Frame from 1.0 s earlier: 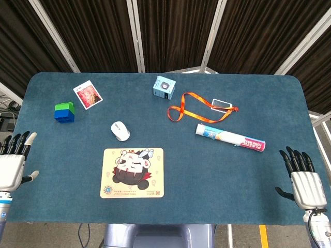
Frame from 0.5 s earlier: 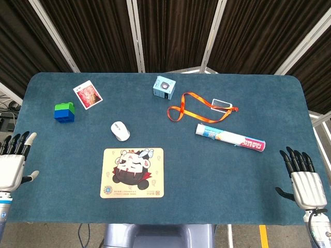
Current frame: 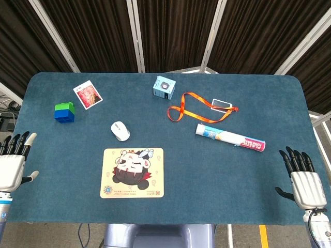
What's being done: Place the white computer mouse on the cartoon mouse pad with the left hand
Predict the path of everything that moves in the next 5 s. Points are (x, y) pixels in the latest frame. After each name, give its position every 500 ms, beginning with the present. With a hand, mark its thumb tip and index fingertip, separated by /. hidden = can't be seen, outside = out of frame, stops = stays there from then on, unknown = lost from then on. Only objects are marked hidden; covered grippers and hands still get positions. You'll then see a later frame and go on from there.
white computer mouse: (121, 131) (121, 131) (121, 131) (121, 131) (121, 131) (121, 131) (122, 132) (131, 142) (136, 162) (136, 168) (138, 169)
left hand: (37, 172)/(35, 134) (52, 162)/(58, 126) (86, 141)/(101, 115) (111, 131)/(121, 118) (117, 132)/(126, 119) (121, 133)/(129, 120) (124, 135)/(132, 123) (132, 144)/(141, 134) (137, 163)/(148, 158) (136, 167)/(147, 164) (137, 168)/(149, 165)

